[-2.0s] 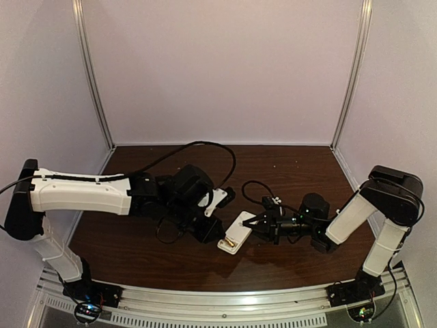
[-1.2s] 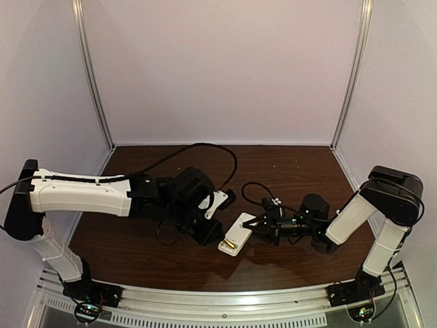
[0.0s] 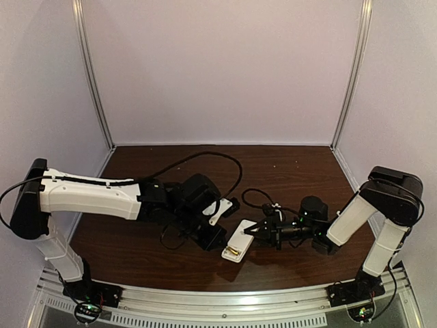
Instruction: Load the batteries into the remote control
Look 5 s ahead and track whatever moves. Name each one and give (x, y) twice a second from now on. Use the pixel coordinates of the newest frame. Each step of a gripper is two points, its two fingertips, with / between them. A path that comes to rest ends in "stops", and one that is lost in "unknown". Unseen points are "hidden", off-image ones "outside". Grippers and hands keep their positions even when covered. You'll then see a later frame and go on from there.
white remote control: (240, 241) (241, 244) (240, 240) (240, 232) (240, 223) (239, 216) (240, 215) (240, 215) (240, 216) (241, 217) (241, 220)
gold battery: (232, 251) (234, 254) (233, 249) (231, 241) (229, 232) (227, 225) (226, 225) (228, 228) (230, 231) (231, 234) (231, 236)
left gripper: (227, 245)/(226, 247) (229, 247)/(227, 249) (227, 243)/(226, 246) (220, 238)/(219, 240) (212, 232)/(211, 234) (219, 229)/(218, 231) (224, 230)/(224, 232) stops
right gripper: (244, 231)/(247, 235) (244, 233)/(248, 237) (244, 230)/(247, 234) (244, 222)/(248, 226) (245, 213)/(248, 218) (244, 206)/(247, 211) (244, 204)/(247, 209) (244, 204)/(248, 209) (244, 204)/(248, 209) (242, 207)/(246, 212) (239, 214)/(244, 219)

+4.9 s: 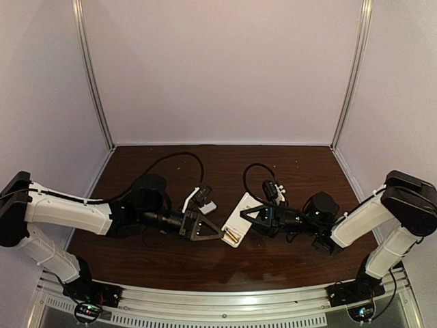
white remote control: (242, 219) (239, 227) (236, 236) (234, 242) (232, 248) (232, 250) (232, 251) (233, 250) (242, 215) (244, 201) (257, 198)
gold battery: (231, 236) (230, 242) (229, 251) hidden hidden hidden hidden hidden (238, 208) (237, 220) (228, 232)
left gripper: (224, 234)/(223, 236) (217, 224)/(217, 230) (214, 227)/(214, 236) (220, 248)/(219, 256) (220, 258)/(218, 265) (222, 260)/(219, 268) (223, 262)/(220, 270) (224, 261)/(221, 269) (207, 233)/(198, 244) (187, 210)/(178, 219) (191, 214)/(183, 219)
right gripper: (240, 213)/(244, 218) (238, 221)/(242, 226) (235, 229)/(239, 233) (232, 235)/(236, 239) (230, 241)/(234, 245) (230, 243)/(234, 247) (230, 245)/(234, 249) (232, 243)/(236, 247) (239, 210)/(243, 213) (239, 199)/(244, 199) (252, 196)/(257, 196)

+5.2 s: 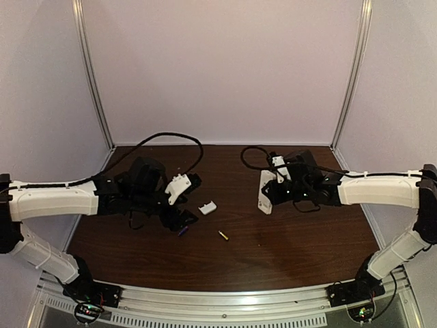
white remote control: (267, 192) (276, 206) (278, 208) (279, 208) (284, 208) (283, 209) (269, 220) (256, 231) (238, 244) (234, 250) (233, 250)
gold battery: (223, 235) (216, 240) (220, 238) (229, 234) (231, 232) (230, 233) (229, 232) (229, 233) (229, 248) (225, 256) (223, 262)
left gripper: (198, 219)/(189, 223) (210, 235)/(179, 236) (220, 238)/(211, 246) (226, 234)/(219, 244) (235, 233)/(230, 240) (234, 235)/(231, 239) (232, 233)/(230, 236) (230, 232)/(229, 237) (230, 247)/(228, 253) (227, 255)/(224, 261) (225, 261)/(223, 267)
right gripper: (262, 190)/(267, 191) (271, 204)/(275, 206) (274, 204)/(278, 207) (276, 204)/(279, 207) (280, 204)/(284, 207) (279, 206)/(283, 209) (266, 216)/(270, 219) (253, 226)/(257, 230) (237, 239)/(241, 242) (233, 244)/(237, 247) (232, 244)/(236, 247)

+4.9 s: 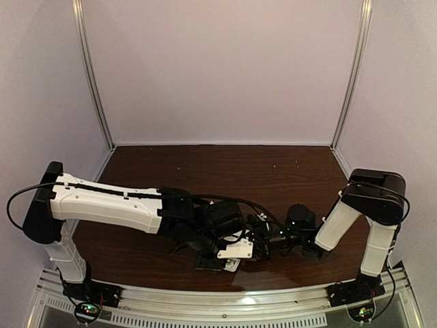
gold battery: (223, 262) (223, 261) (223, 260) (222, 259) (220, 256) (218, 254) (217, 251) (219, 253) stops
left gripper: (225, 261)/(223, 267) (226, 261)/(224, 267) (227, 260)/(225, 266) (223, 254)/(221, 260) (210, 239)/(210, 244) (197, 224)/(199, 228) (203, 233)/(202, 237) (216, 241)/(213, 244) (222, 245)/(220, 248) (211, 238)/(209, 241) (213, 244)/(211, 246)

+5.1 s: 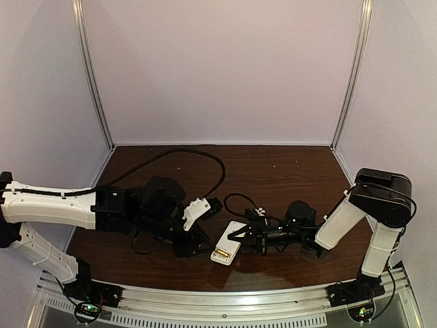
gold battery: (221, 252) (221, 247) (222, 247) (223, 248) (224, 251) (225, 255) (227, 258) (228, 260) (227, 256) (226, 251) (225, 250)
left gripper: (214, 245)/(212, 248) (207, 236)/(206, 239) (216, 237)/(214, 240) (220, 240)/(218, 243) (220, 244)/(219, 247) (220, 248)/(219, 251) (221, 251)/(220, 254) (223, 254)/(222, 257) (224, 252)/(223, 255) (222, 249)/(221, 252) (226, 250)/(225, 253)

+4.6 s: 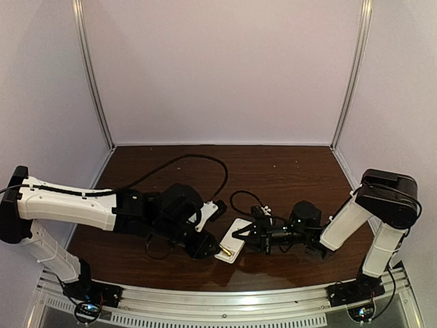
white remote control: (233, 241) (233, 240) (232, 239) (232, 239) (233, 238) (233, 237) (234, 235) stops
gold battery: (225, 250) (225, 250) (224, 249) (223, 248) (224, 247) (225, 247) (224, 244) (224, 240) (224, 239) (225, 240) (227, 242)
left gripper: (221, 249)/(220, 251) (227, 250)/(225, 253) (227, 249)/(225, 251) (227, 248)/(225, 250) (227, 246)/(226, 249) (228, 245)/(226, 248) (226, 240)/(224, 243) (222, 234)/(221, 236) (221, 231)/(220, 234) (222, 234)/(220, 237) (222, 236)/(221, 239)
right gripper: (231, 234)/(236, 238) (231, 233)/(235, 237) (231, 233)/(235, 237) (231, 232)/(235, 236) (231, 232)/(235, 236) (231, 231)/(236, 235) (232, 229)/(236, 233) stops

